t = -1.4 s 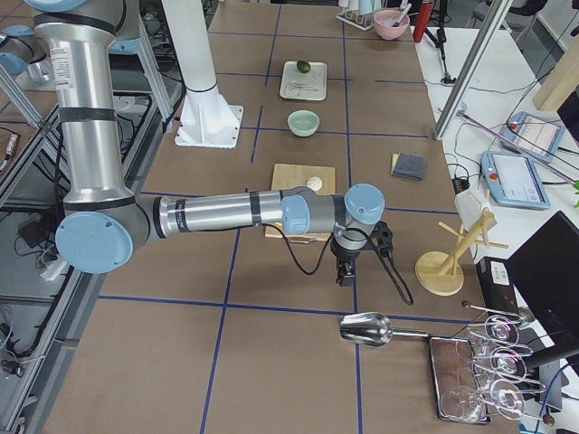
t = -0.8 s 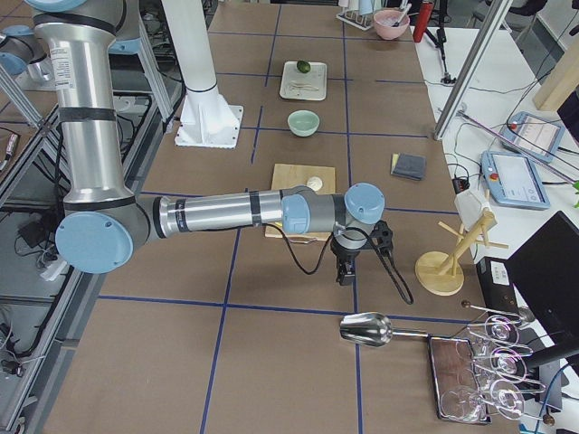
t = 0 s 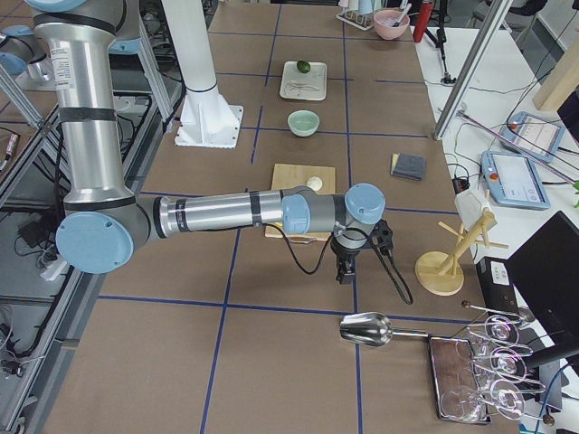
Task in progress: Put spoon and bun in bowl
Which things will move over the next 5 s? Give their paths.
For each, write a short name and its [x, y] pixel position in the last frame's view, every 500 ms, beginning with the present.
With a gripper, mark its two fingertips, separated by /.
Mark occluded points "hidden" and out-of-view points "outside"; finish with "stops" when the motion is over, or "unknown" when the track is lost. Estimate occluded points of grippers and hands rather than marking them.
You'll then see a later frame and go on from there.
white spoon: [303, 87] [303, 87] [303, 87] [303, 87] [303, 87] [303, 87] [304, 87] [306, 89] [309, 101] [310, 112] [310, 118]
robot's left gripper: outside/[337, 1] [338, 21]/[331, 28] [323, 57]/[318, 63] [315, 74]/[310, 81] [312, 80]/[307, 87] [311, 82]/[306, 88] [309, 85]/[308, 88] [312, 88]/[311, 90] [315, 101]/[314, 103] [318, 113]/[317, 114] [314, 114]/[314, 119]
robot's right gripper: [334, 248]/[339, 278] [333, 247]/[339, 276] [328, 250]/[336, 279] [328, 247]/[335, 276] [328, 247]/[336, 275] [327, 248]/[334, 277] [327, 249]/[334, 278] [327, 247]/[334, 276] [327, 242]/[335, 271] stops

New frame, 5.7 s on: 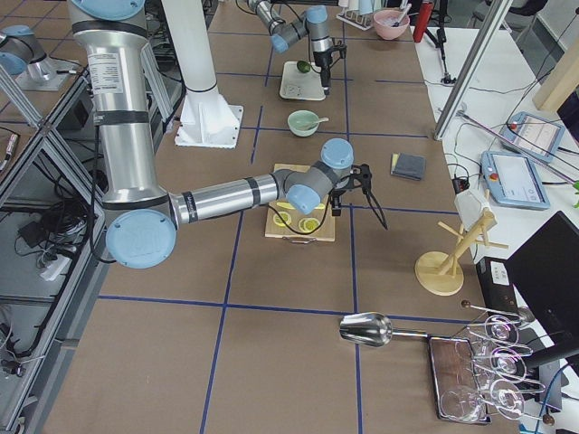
white round bun: hidden hidden hidden [314, 184] [314, 184] [314, 184] [319, 174] [319, 156] [312, 136] [305, 115] hidden
robot's left gripper: [328, 89]/[327, 96] [331, 65]/[328, 72] [330, 63]/[328, 71] [330, 63]/[328, 71] [330, 64]/[328, 71] [329, 64]/[328, 72] [329, 64]/[328, 71] [328, 59]/[326, 66] stops
robot's right gripper: [333, 189]/[335, 213] [320, 171]/[321, 191] [310, 175]/[311, 192] [307, 175]/[308, 192] [310, 177]/[311, 192] [313, 181]/[314, 192] [316, 178]/[317, 184] [319, 145]/[319, 152] [305, 117]/[303, 124] [302, 108]/[300, 117] [302, 105]/[299, 119]

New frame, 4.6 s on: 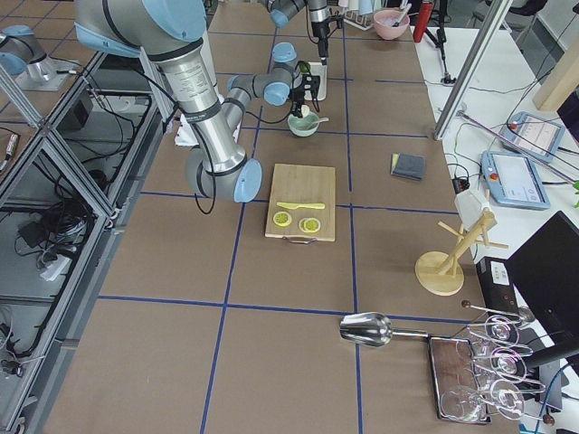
white round bun: [303, 110] hidden hidden hidden [302, 122] stops
robot's left gripper: [326, 58]/[324, 65] [326, 58]/[325, 65] [325, 56]/[322, 64] [328, 40]/[324, 49] [334, 12]/[327, 21] outside/[326, 2] outside/[322, 0] outside/[322, 1] outside/[316, 1] outside/[312, 2] outside/[313, 3]
robot's right gripper: [302, 108]/[300, 117] [302, 106]/[298, 119] [302, 115]/[299, 131] [307, 147]/[304, 166] [315, 184]/[317, 207] [317, 216]/[324, 241] [315, 235]/[323, 263] [307, 242]/[315, 271] stops

